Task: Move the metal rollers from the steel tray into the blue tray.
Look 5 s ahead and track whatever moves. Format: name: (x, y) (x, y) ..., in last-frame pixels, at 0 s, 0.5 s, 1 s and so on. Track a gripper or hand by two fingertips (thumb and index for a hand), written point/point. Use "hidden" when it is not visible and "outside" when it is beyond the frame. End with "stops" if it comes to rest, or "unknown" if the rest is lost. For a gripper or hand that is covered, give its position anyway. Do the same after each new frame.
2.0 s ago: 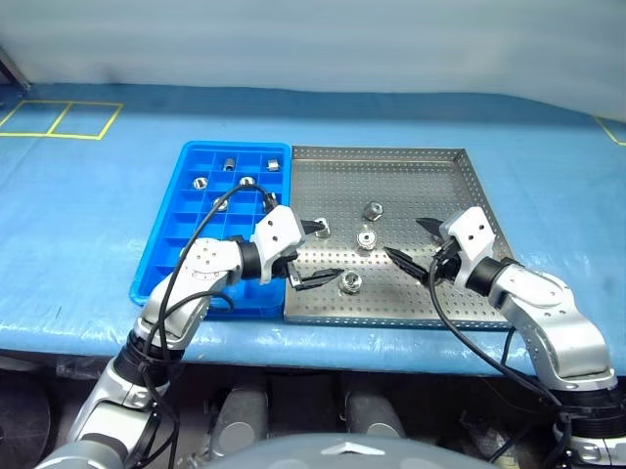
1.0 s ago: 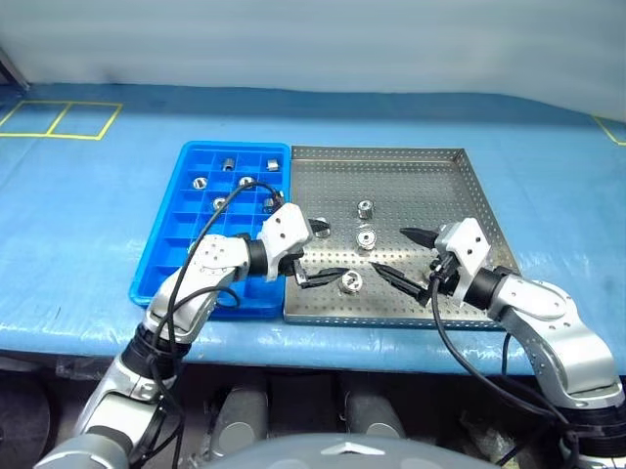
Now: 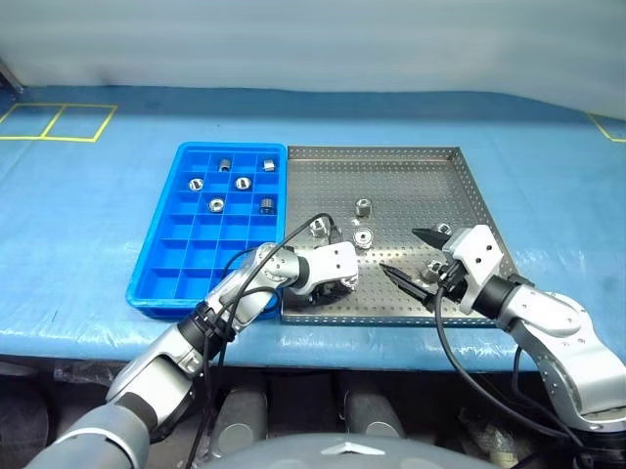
shiny metal roller: (347, 281) (339, 237) (202, 213) (194, 219) (197, 219) (182, 226) (175, 229) stops
shiny metal roller: (318, 228) hidden (327, 228) (335, 229) (336, 230) (323, 230) hidden hidden (317, 208) (316, 211) (312, 213)
shiny metal roller: (363, 239) (364, 239) (372, 241) (380, 244) (381, 244) (367, 239) stops
shiny metal roller: (363, 207) (368, 208) (377, 210) (383, 212) (384, 212) (369, 208) stops
shiny metal roller: (441, 233) (441, 233) (452, 238) (461, 244) (467, 246) hidden (438, 232) (437, 232) hidden (443, 234) (443, 233)
left gripper: (349, 273)/(350, 289) (333, 231)/(350, 248) (194, 209)/(217, 215) (183, 215)/(207, 221) (238, 195)/(276, 206) (317, 216)/(342, 243) (310, 218)/(332, 237) (306, 210)/(324, 224) (308, 201)/(325, 213) (308, 203)/(326, 215) (305, 204)/(321, 214)
right gripper: (411, 231)/(379, 264) (387, 234)/(359, 269) (376, 231)/(351, 265) (372, 229)/(348, 264) (379, 230)/(354, 264) (389, 232)/(361, 265) (393, 232)/(363, 264) (391, 229)/(361, 261) stops
white-gloved human hand: outside outside outside outside outside outside outside outside outside (605, 378)/(614, 352) (583, 346)/(590, 314)

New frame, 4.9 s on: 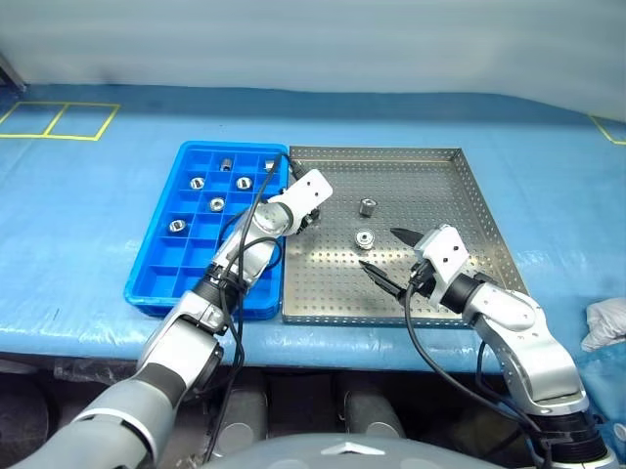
shiny metal roller: (177, 226) (175, 227) (172, 229) (181, 224) (193, 219) (204, 215) (206, 214) (192, 220) (175, 228) stops
shiny metal roller: (312, 213) (312, 211) (313, 208) (267, 214) (205, 233) (183, 258) hidden (173, 279) (161, 287) stops
shiny metal roller: (365, 239) (362, 239) (360, 238) hidden hidden hidden hidden (377, 242) (363, 238) (378, 267) (383, 275)
shiny metal roller: (368, 207) (365, 207) (363, 206) (372, 208) (383, 211) (394, 214) (397, 215) (384, 211) (367, 207) stops
shiny metal roller: (443, 234) (441, 233) (438, 232) (447, 237) (459, 243) (470, 249) (473, 251) (462, 243) hidden (441, 232) (442, 233)
left gripper: (304, 204)/(320, 214) (310, 202)/(325, 212) (316, 200)/(330, 210) (267, 208)/(282, 217) (197, 227)/(216, 236) (171, 251)/(193, 259) (203, 225)/(238, 241) (313, 213)/(335, 234) (346, 225)/(363, 247) (346, 228)/(359, 249) (359, 244)/(370, 269)
right gripper: (389, 230)/(358, 260) (387, 231)/(356, 261) (385, 233)/(354, 263) (362, 237)/(335, 270) (337, 240)/(316, 278) (325, 240)/(307, 281) (336, 237)/(316, 276) (386, 237)/(360, 273) (401, 245)/(373, 279) (400, 246)/(370, 277) (403, 254)/(376, 289)
white-gloved human hand: (583, 347)/(590, 315) (581, 344)/(588, 313) (579, 341)/(587, 311) (586, 352)/(595, 322) (594, 365)/(605, 336) (604, 379)/(616, 351) (608, 383)/(619, 355) (522, 253)/(504, 238) (388, 236)/(385, 223) (379, 261)/(372, 256) (556, 297)/(540, 279)

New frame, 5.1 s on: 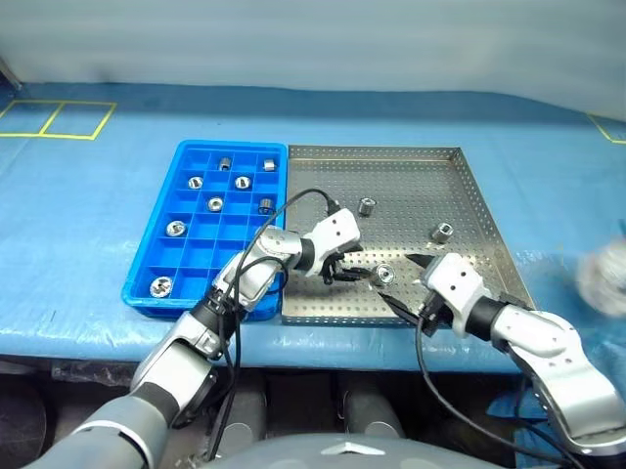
shiny metal roller: (176, 229) (171, 232) (171, 232) (170, 232) hidden hidden hidden (192, 222) (189, 223) hidden hidden
shiny metal roller: (383, 276) (379, 274) (380, 275) (354, 225) (233, 223) (221, 240) hidden (211, 251) stops
shiny metal roller: (366, 207) (362, 206) (362, 206) (361, 206) (376, 209) (387, 212) (388, 212) (383, 209) (365, 209) (323, 212) (281, 216)
shiny metal roller: hidden (428, 270) (428, 270) hidden (442, 277) hidden hidden hidden hidden hidden (452, 283)
shiny metal roller: (442, 234) (436, 231) (436, 231) (435, 231) (451, 238) (464, 245) (465, 245) (460, 242) stops
left gripper: (363, 248)/(373, 274) (374, 260)/(382, 284) (376, 262)/(384, 285) (344, 215)/(361, 234) (222, 215)/(243, 231) (210, 233)/(232, 244) (244, 221)/(278, 241) (299, 225)/(325, 258) (289, 232)/(314, 262) (249, 236)/(279, 258) (210, 239)/(244, 254)
right gripper: (404, 256)/(378, 292) (412, 266)/(383, 303) (404, 269)/(377, 306) (394, 265)/(368, 299) (368, 247)/(344, 282) (362, 244)/(340, 280) (370, 222)/(346, 250) (383, 199)/(362, 214) (370, 196)/(353, 211) (324, 200)/(310, 217) (279, 204)/(268, 223)
white-gloved human hand: (599, 305)/(581, 283) (608, 321)/(603, 307) (610, 326)/(602, 305) (612, 334)/(599, 305) outside outside outside outside (622, 361)/(617, 343) (619, 358)/(610, 340) (616, 356)/(603, 337)

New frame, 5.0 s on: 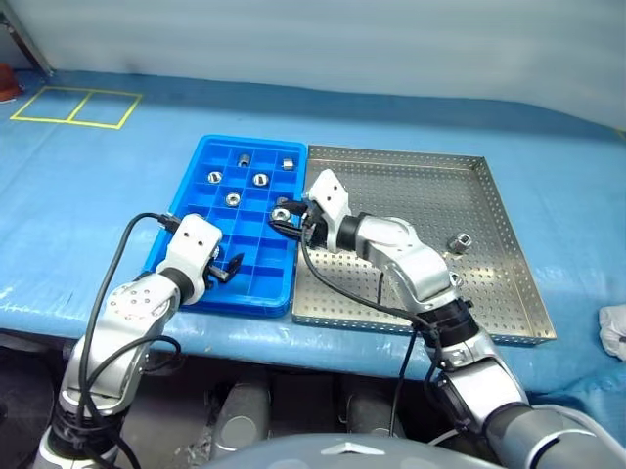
shiny metal roller: hidden (203, 217) (207, 216) (201, 218) (190, 222) (184, 225) (184, 225) (187, 223) (187, 223) (187, 223) (200, 217)
shiny metal roller: hidden hidden hidden (183, 273) (174, 278) (168, 281) (168, 281) (170, 280) hidden hidden (187, 271)
shiny metal roller: (281, 216) (264, 212) (260, 224) (254, 224) (245, 226) (239, 228) (239, 228) (241, 227) hidden hidden (256, 224)
shiny metal roller: (452, 283) (460, 290) (465, 292) (459, 289) (447, 282) (429, 277) (387, 276) (354, 275) (351, 261) (348, 248) (282, 250)
shiny metal roller: (460, 243) (473, 251) (477, 253) hidden hidden hidden hidden (454, 238) (454, 239) (454, 239) (468, 248)
left gripper: (210, 239)/(244, 254) (201, 248)/(238, 261) (232, 237)/(264, 256) (286, 235)/(315, 261) (328, 238)/(354, 271) (348, 239)/(371, 276) (321, 235)/(346, 268) (298, 234)/(324, 262) (281, 233)/(310, 258) (265, 233)/(296, 255) (205, 254)/(241, 273)
right gripper: (279, 204)/(268, 223) (267, 200)/(254, 216) (293, 178)/(272, 201) (364, 208)/(338, 230) (416, 241)/(392, 260) (443, 262)/(420, 281) (422, 250)/(396, 266) (392, 242)/(362, 257) (374, 239)/(348, 253) (355, 236)/(334, 250) (286, 239)/(267, 259)
white-gloved human hand: (616, 356)/(603, 337) (622, 371)/(616, 352) (624, 374)/(619, 357) outside outside (448, 259)/(432, 255) (509, 247)/(484, 239) (611, 295)/(584, 274) (617, 322)/(599, 302) (623, 348)/(614, 330) outside

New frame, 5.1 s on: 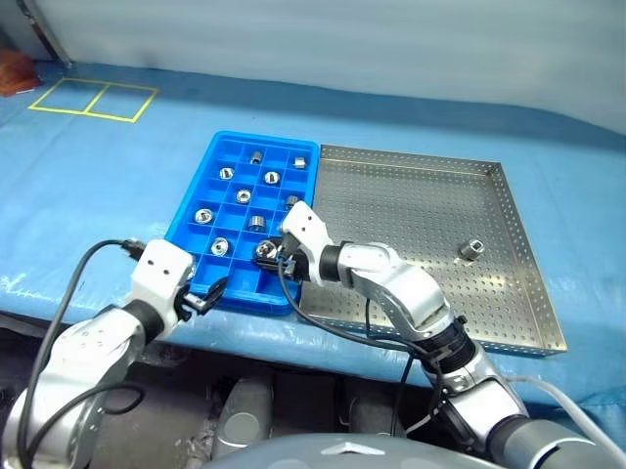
shiny metal roller: (203, 216) (226, 209) (232, 208) (209, 215) (186, 224) (186, 224) (186, 224) (187, 223) (195, 220) (206, 216) (212, 214)
shiny metal roller: (187, 271) (204, 262) hidden (190, 269) (170, 280) (170, 280) (170, 281) (169, 281) hidden hidden hidden
shiny metal roller: (219, 247) (240, 240) (244, 240) (225, 246) (204, 254) (205, 254) (205, 254) (205, 254) (212, 250) (222, 247) (227, 245)
shiny metal roller: (256, 224) (277, 221) (286, 221) hidden (242, 228) (242, 228) (241, 228) (240, 228) (254, 225) (268, 212) (339, 222)
shiny metal roller: (266, 251) (262, 271) (271, 272) hidden hidden hidden hidden hidden (246, 278) (249, 278) (253, 277)
shiny metal roller: (471, 250) (496, 266) (507, 273) hidden (456, 239) (457, 239) (452, 235) (416, 224) (327, 228) (289, 242) (285, 251)
left gripper: (191, 260)/(228, 278) (190, 258)/(228, 276) (256, 233)/(289, 254) (327, 226)/(353, 255) (353, 238)/(377, 273) (350, 239)/(373, 273) (342, 241)/(366, 274) (313, 238)/(339, 267) (243, 247)/(275, 268) (218, 252)/(253, 271) (220, 251)/(255, 269)
right gripper: (270, 239)/(251, 261) (260, 247)/(246, 271) (331, 200)/(305, 227) (442, 211)/(420, 226) (463, 226)/(440, 235) (462, 228)/(443, 238) (455, 225)/(439, 233) (412, 214)/(396, 224) (319, 218)/(308, 228) (287, 223)/(274, 237) (291, 221)/(274, 240)
white-gloved human hand: outside outside outside outside (624, 354)/(617, 334) (590, 312)/(578, 293) (448, 159)/(424, 153) (400, 149)/(382, 142) (343, 165)/(329, 163) (294, 189)/(284, 185) (348, 221)/(341, 212)

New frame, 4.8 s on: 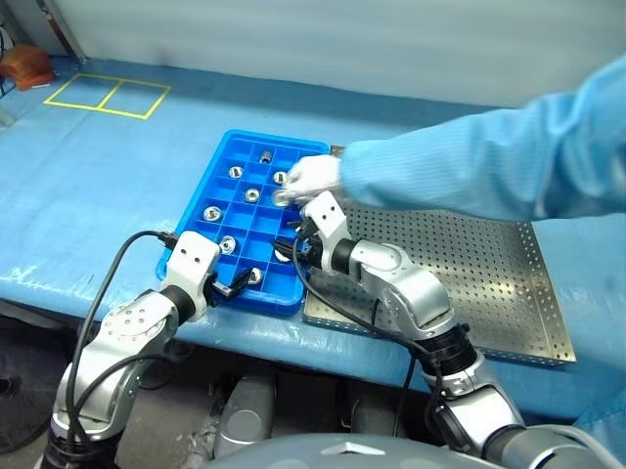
shiny metal roller: (212, 214) (212, 214) (216, 212) (196, 220) (188, 223) (188, 223) (188, 223) hidden (214, 213) (218, 211) (221, 211)
shiny metal roller: (227, 245) (227, 245) hidden (205, 253) (206, 252) (206, 249) (287, 191) (410, 232) (442, 258) hidden hidden
shiny metal roller: (282, 198) (425, 257) hidden (395, 247) (395, 246) (394, 244) (380, 235) (327, 215) (283, 211) (272, 216) (273, 220)
shiny metal roller: (285, 252) (287, 249) (291, 250) hidden hidden hidden (269, 255) (274, 254) (285, 252) (291, 252) (294, 252)
left gripper: (217, 252)/(253, 270) (223, 248)/(258, 269) (282, 217)/(311, 240) (316, 227)/(342, 256) (325, 232)/(350, 262) (316, 234)/(343, 263) (294, 236)/(322, 261) (231, 231)/(264, 246) (209, 236)/(246, 248) (224, 229)/(260, 242) (251, 213)/(286, 230)
right gripper: (287, 224)/(271, 242) (297, 218)/(280, 235) (354, 201)/(333, 215) (386, 226)/(363, 239) (400, 238)/(378, 254) (397, 235)/(378, 248) (381, 226)/(362, 238) (327, 205)/(309, 220) (284, 201)/(269, 218) (298, 201)/(280, 220) (339, 195)/(315, 217)
white-gloved human hand: (286, 202)/(275, 195) (442, 249)/(441, 237) (604, 426)/(604, 393) (578, 305)/(563, 290) (468, 223)/(447, 216) (306, 238)/(292, 230) (290, 192)/(283, 181) (437, 235)/(418, 219) outside outside outside

